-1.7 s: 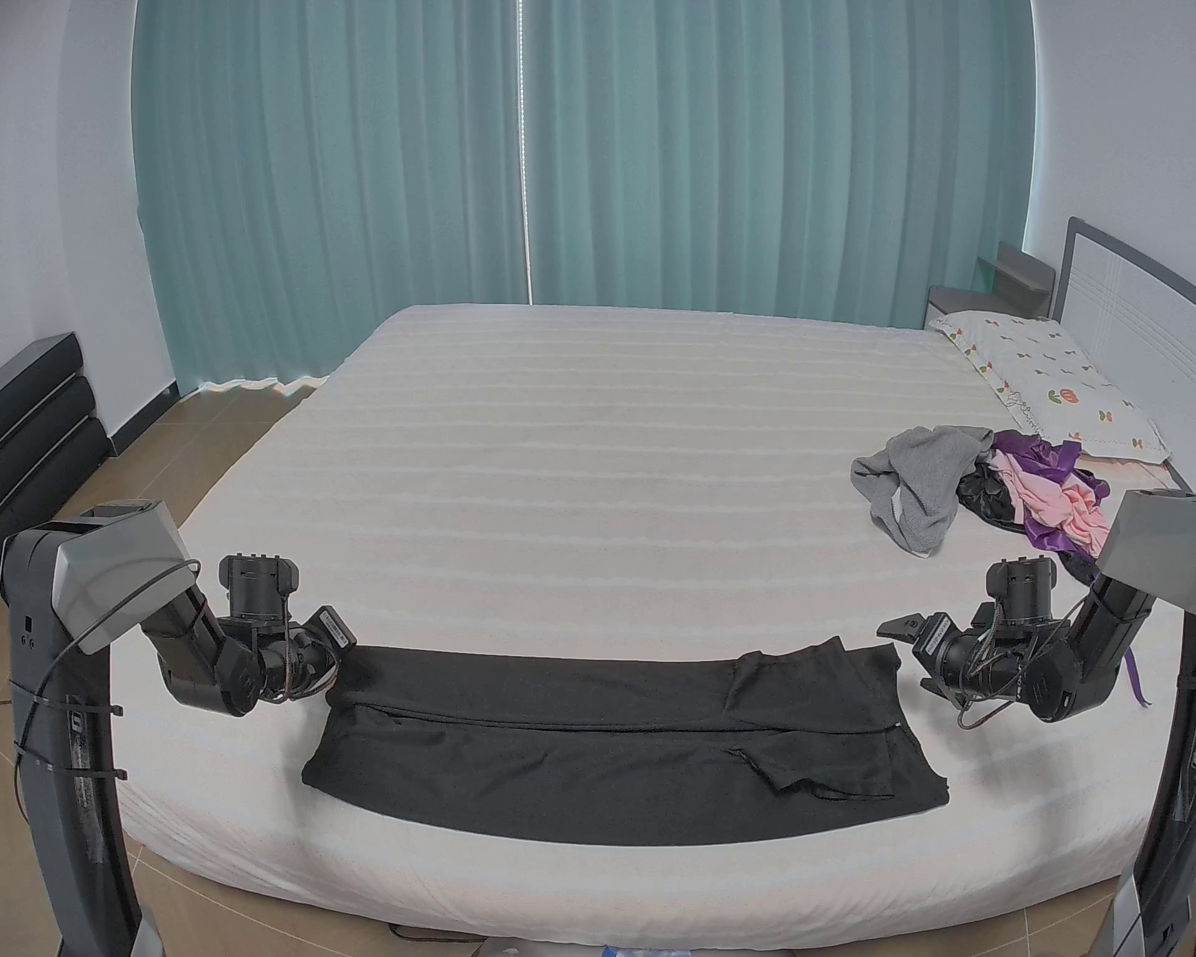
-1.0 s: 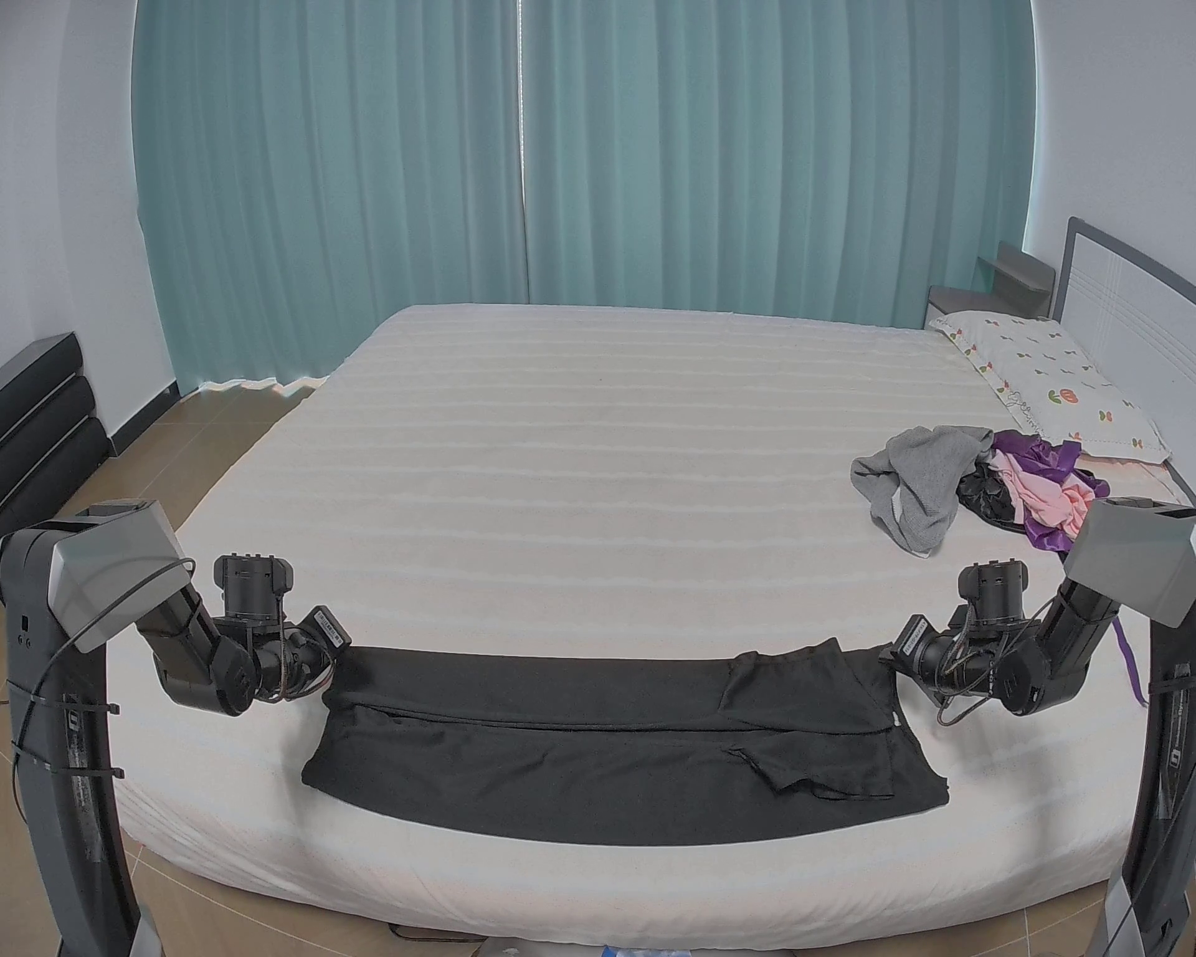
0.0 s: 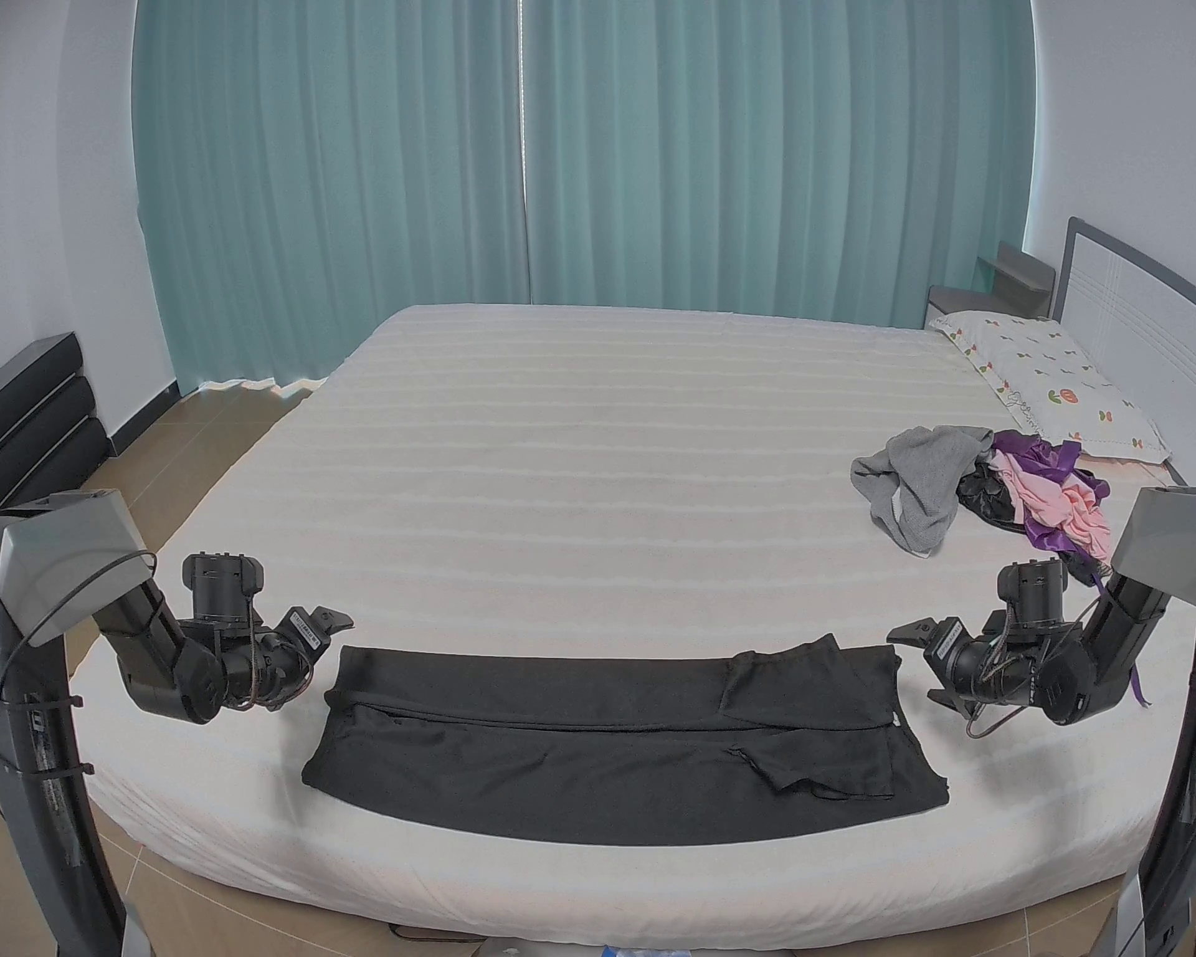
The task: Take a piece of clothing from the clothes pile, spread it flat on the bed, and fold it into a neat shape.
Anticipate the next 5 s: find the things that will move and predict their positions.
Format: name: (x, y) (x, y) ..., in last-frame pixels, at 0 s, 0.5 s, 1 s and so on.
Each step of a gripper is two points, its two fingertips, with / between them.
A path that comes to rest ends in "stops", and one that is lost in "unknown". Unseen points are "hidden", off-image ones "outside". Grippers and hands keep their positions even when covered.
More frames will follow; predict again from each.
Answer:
black garment: (628, 744) (628, 725) (628, 707) stops
robot's left gripper: (306, 681)/(350, 626) (301, 717)/(343, 658) (307, 734)/(348, 675) (308, 736)/(350, 678) (308, 737)/(350, 678) (309, 737)/(350, 679) (309, 738)/(350, 680) (309, 738)/(350, 680) (309, 738)/(350, 680) (306, 721)/(347, 663) (308, 702)/(348, 644)
robot's right gripper: (890, 643)/(930, 697) (849, 688)/(892, 740) (828, 713)/(873, 760) (812, 707)/(853, 757) (802, 707)/(843, 758) (801, 707)/(843, 758) (810, 725)/(830, 747) (826, 734)/(828, 737) (817, 734)/(842, 764) (849, 674)/(884, 732) (884, 645)/(913, 706)

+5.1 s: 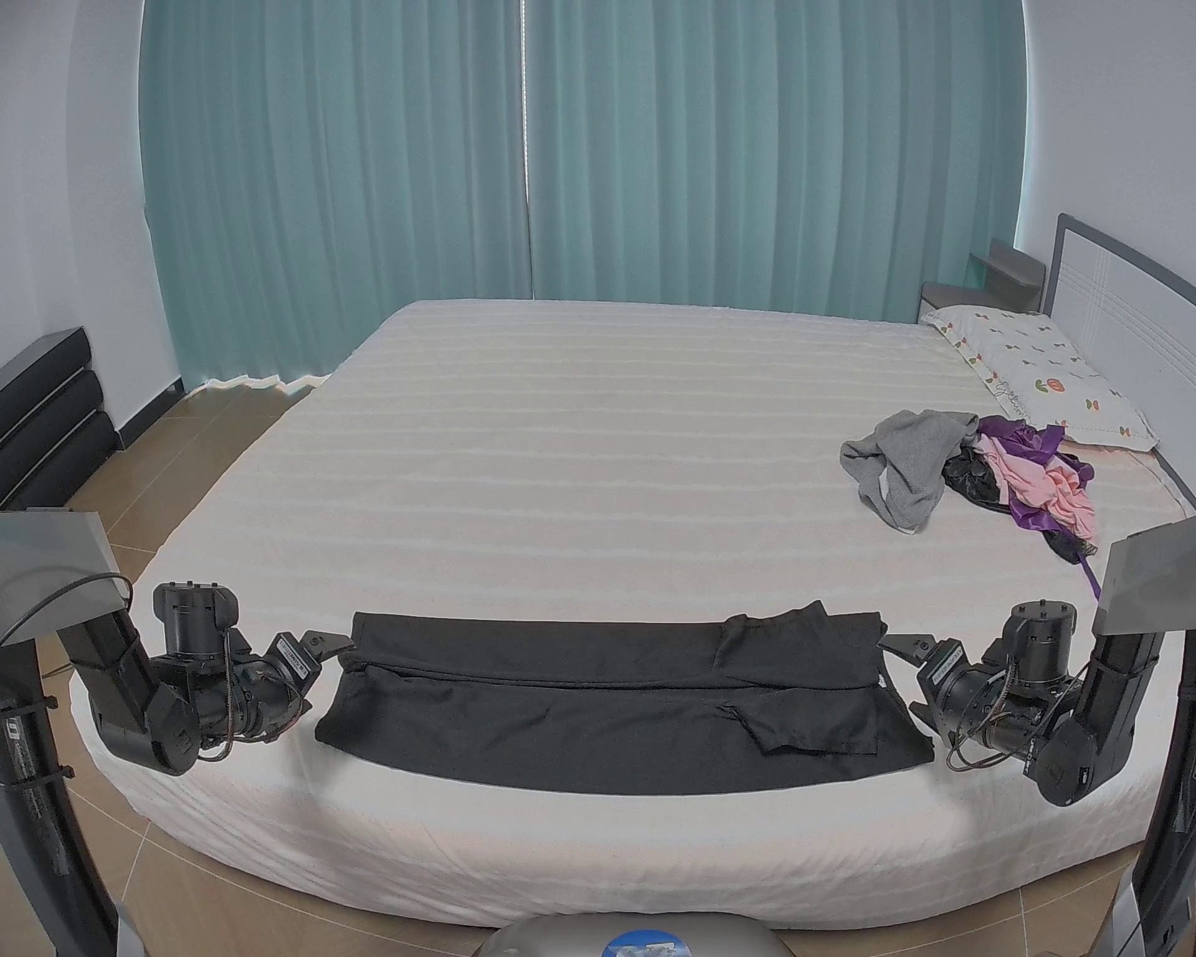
black garment: (628, 703) (628, 723) stops
robot's left gripper: (309, 704)/(349, 646) (310, 673)/(352, 616) (331, 677)/(389, 648) (338, 696)/(397, 670) (347, 698)/(408, 675) (371, 695)/(376, 693) (370, 695)/(374, 693) (370, 696)/(374, 694) (337, 703)/(397, 676) (351, 692)/(411, 667) (377, 686)/(382, 685)
robot's right gripper: (884, 646)/(913, 708) (887, 646)/(916, 707) (894, 647)/(921, 709) (892, 655)/(919, 716) (889, 657)/(917, 718) (890, 657)/(918, 718) (923, 630)/(945, 694) stops

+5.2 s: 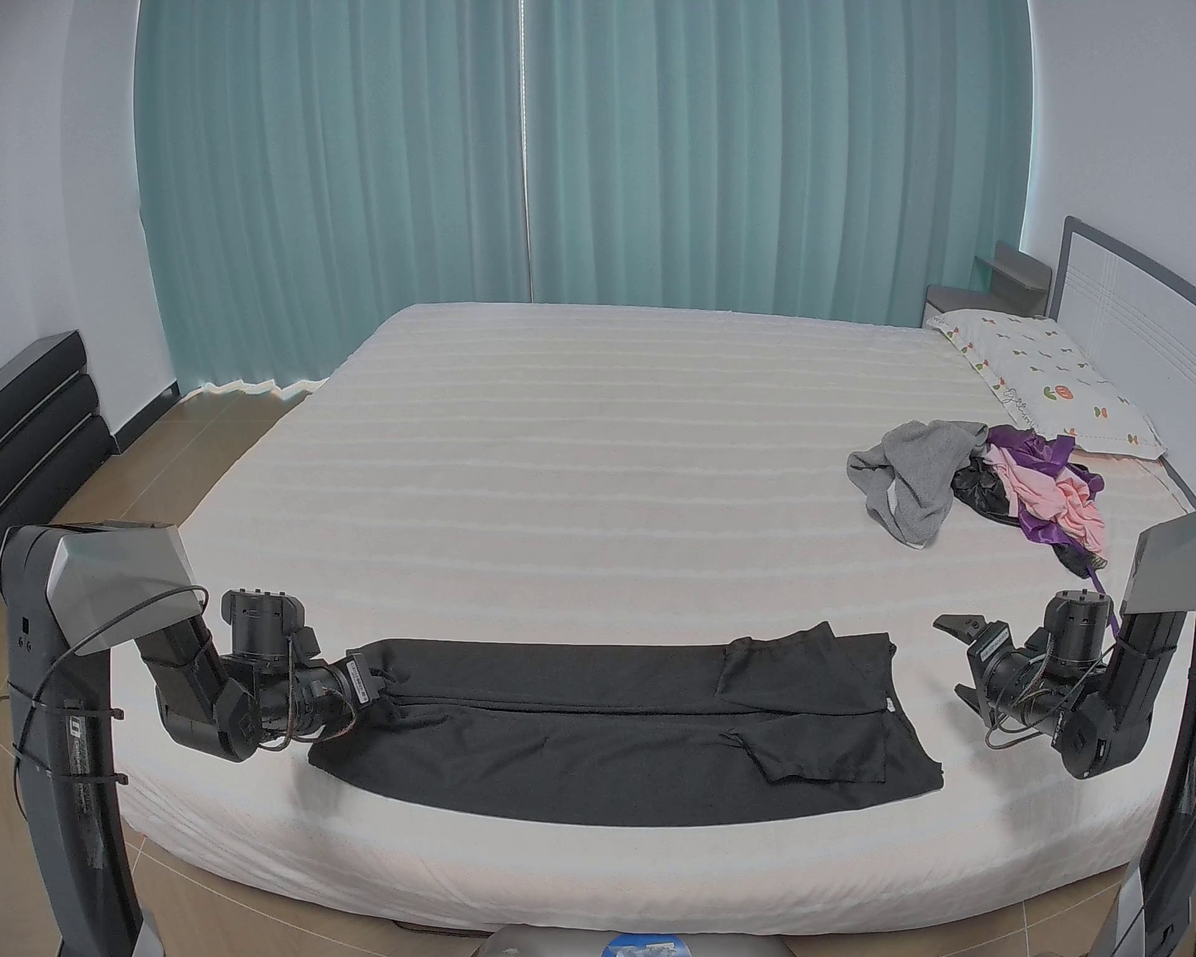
black garment: (628, 727) (630, 720) (629, 704) (609, 703) (568, 704) (521, 708) (482, 718) (480, 725) (480, 725) (499, 721) (563, 721)
robot's left gripper: (376, 686)/(380, 684) (374, 682)/(378, 680) (379, 659)/(383, 656) (391, 639)/(395, 636) (436, 635)/(441, 632) (496, 617)/(501, 615) (558, 623)/(563, 620) (534, 648)/(609, 606) (492, 639)/(564, 586) (426, 678)/(472, 609) (413, 708)/(457, 641)
robot's right gripper: (938, 626)/(958, 690) (957, 613)/(974, 678) (950, 626)/(967, 690) (945, 634)/(963, 697) (943, 637)/(961, 700) (939, 638)/(958, 701) (937, 639)/(957, 701) (936, 640)/(957, 702) (934, 643)/(955, 704) (930, 646)/(952, 706) (881, 660)/(917, 715)

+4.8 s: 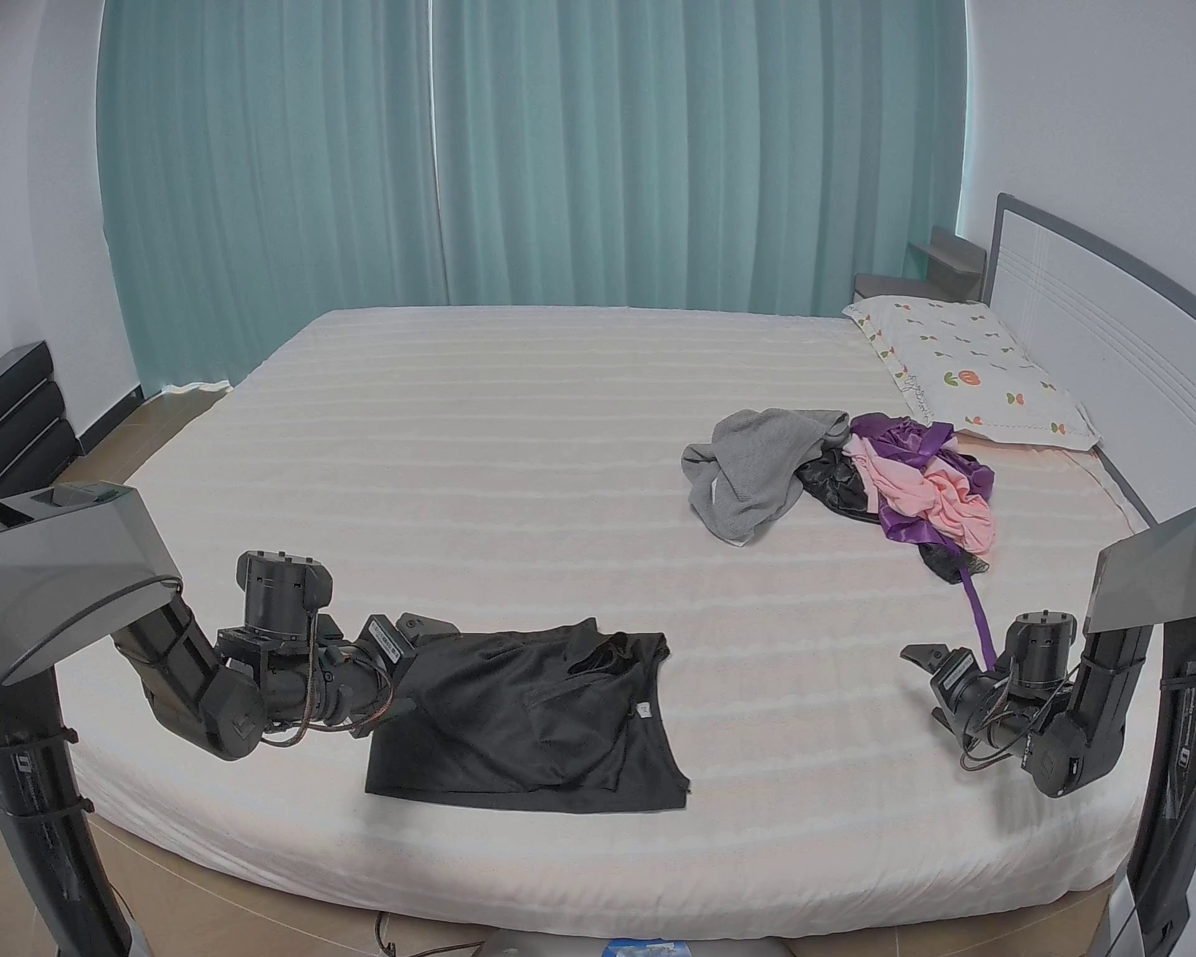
black garment: (529, 721) (615, 721) (666, 725) (706, 727) (706, 727) (708, 726) (708, 725) stops
robot's right gripper: (906, 656)/(936, 713) (826, 684)/(878, 730) (735, 700)/(812, 729) (722, 701)/(808, 715) (741, 711)/(825, 721) (825, 736)/(906, 748) (861, 721)/(932, 746) (809, 698)/(872, 725) (820, 752)/(829, 754) (852, 750)/(856, 751) (817, 714)/(880, 733)

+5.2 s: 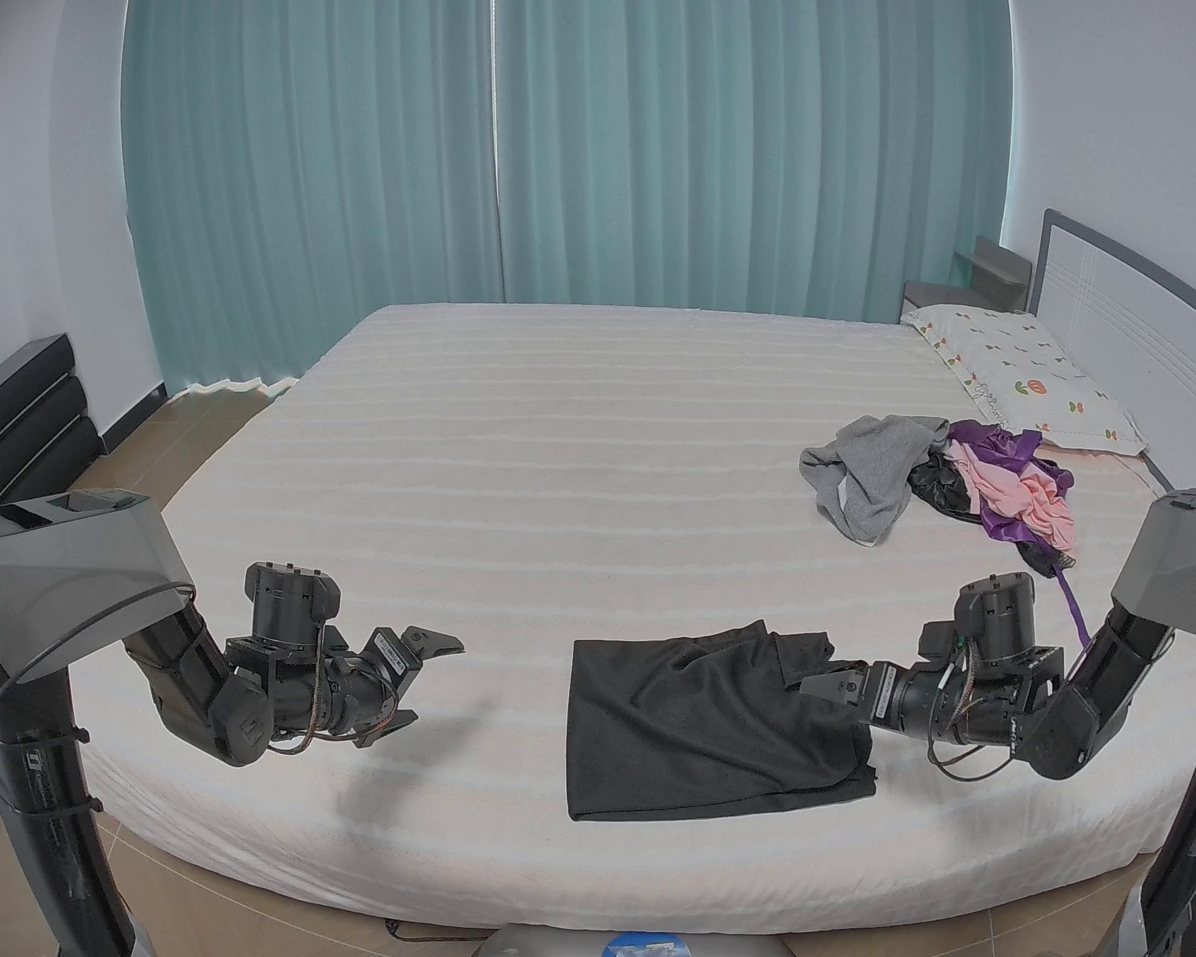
robot's left gripper: (415, 714)/(460, 649) (417, 715)/(463, 650) (418, 717)/(464, 652) (418, 716)/(464, 652) (422, 713)/(468, 648) (489, 650)/(540, 589) (554, 657)/(617, 614) (579, 652)/(597, 641) (564, 636)/(568, 634) (556, 640)/(559, 637) (527, 657)/(587, 614)
robot's right gripper: (806, 689)/(868, 710) (728, 689)/(796, 709) (752, 640)/(820, 665) (798, 606)/(855, 641) (809, 617)/(835, 633) (840, 619)/(843, 621) (843, 619)/(845, 621) (838, 621)/(840, 623) (839, 613)/(841, 616) (831, 608)/(834, 611) (820, 607)/(865, 655)

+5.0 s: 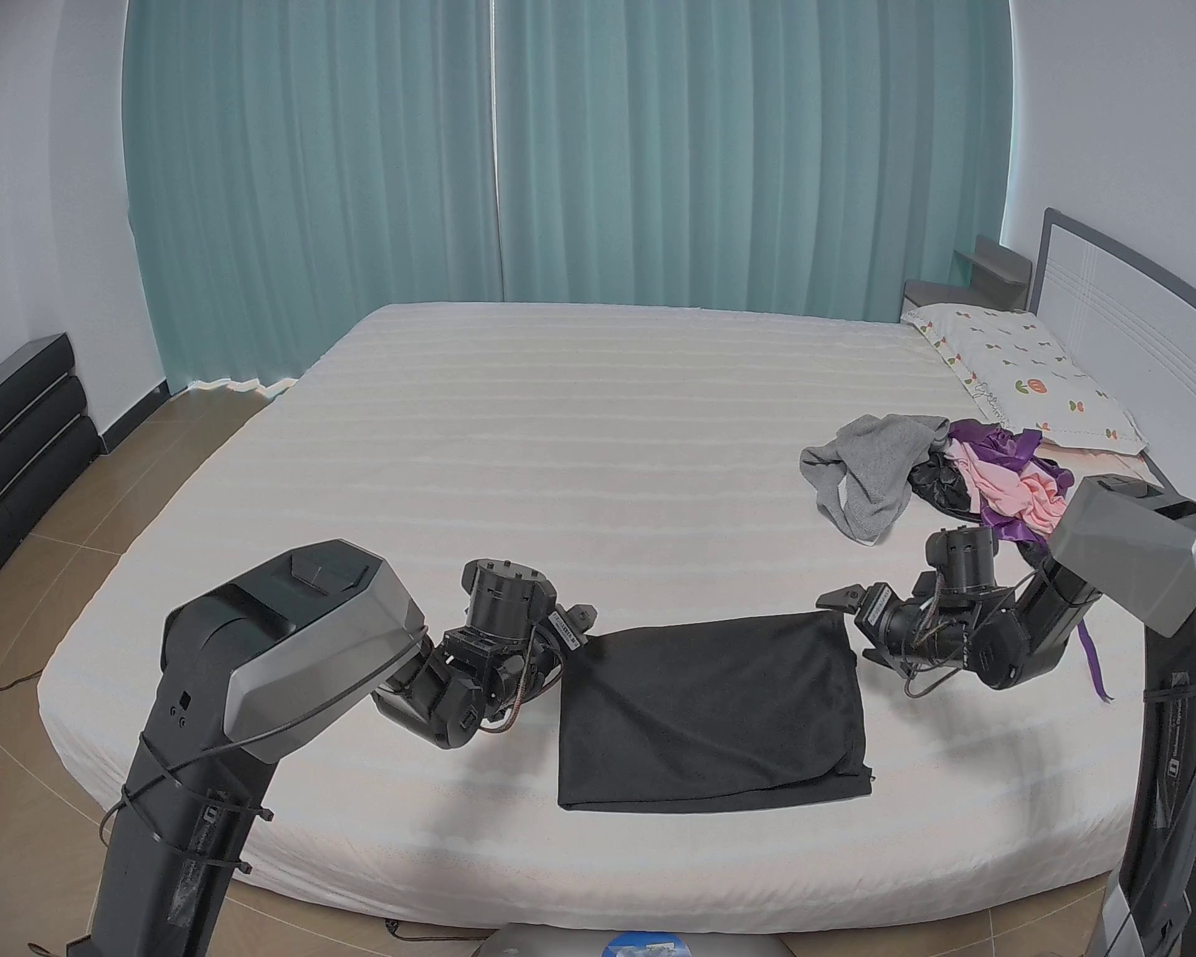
robot's left gripper: (527, 657)/(587, 614) (507, 644)/(559, 588) (499, 638)/(549, 581) stops
robot's right gripper: (820, 607)/(865, 655) (838, 703)/(884, 736) (851, 739)/(888, 765) (866, 754)/(868, 756) (884, 745)/(886, 746) (906, 737)/(908, 738) (870, 738)/(910, 761) (868, 756)/(875, 760) (884, 759)/(887, 761) (854, 671)/(897, 705) (812, 601)/(856, 637)

